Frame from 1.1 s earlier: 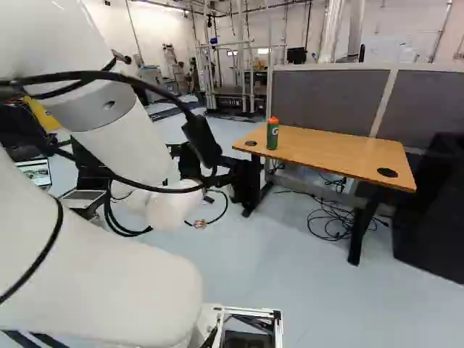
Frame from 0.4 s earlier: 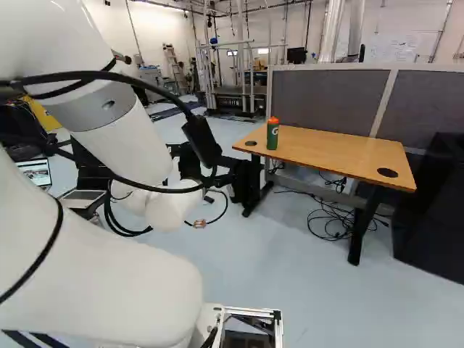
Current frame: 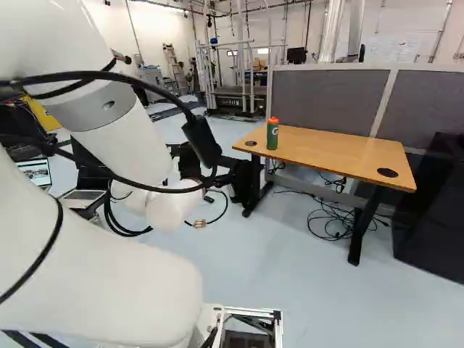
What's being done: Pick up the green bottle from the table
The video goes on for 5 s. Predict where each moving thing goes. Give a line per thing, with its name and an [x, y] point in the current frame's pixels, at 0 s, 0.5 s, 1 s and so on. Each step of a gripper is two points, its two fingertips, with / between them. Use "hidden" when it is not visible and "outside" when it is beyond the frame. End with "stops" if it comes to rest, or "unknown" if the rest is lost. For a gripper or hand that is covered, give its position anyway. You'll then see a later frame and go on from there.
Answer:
green bottle with orange cap: [273, 134] [267, 135] [259, 139] [249, 143] [240, 148] [235, 155] stops
black robot gripper: [199, 170]/[235, 176] [199, 170]/[235, 176] [199, 170]/[235, 176] [199, 170]/[235, 176] [199, 170]/[235, 176] [199, 170]/[235, 176] [203, 166]/[236, 171] [211, 160]/[240, 164] [218, 155]/[245, 159] [225, 153]/[249, 157] [229, 151]/[249, 155]

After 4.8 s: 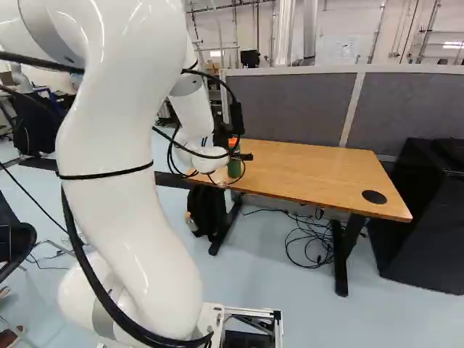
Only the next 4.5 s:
green bottle with orange cap: [233, 158] [235, 157] [235, 153] [236, 149] [235, 144] [233, 140] [231, 140] [229, 143] [226, 150] [220, 165]
black robot gripper: [228, 152]/[252, 157] [230, 150]/[246, 153] [229, 146]/[245, 149] [229, 141]/[245, 144] [228, 135]/[244, 138] [226, 132]/[243, 135] [224, 131]/[242, 134] [221, 133]/[241, 136] [217, 141]/[237, 144] [211, 155]/[231, 158]

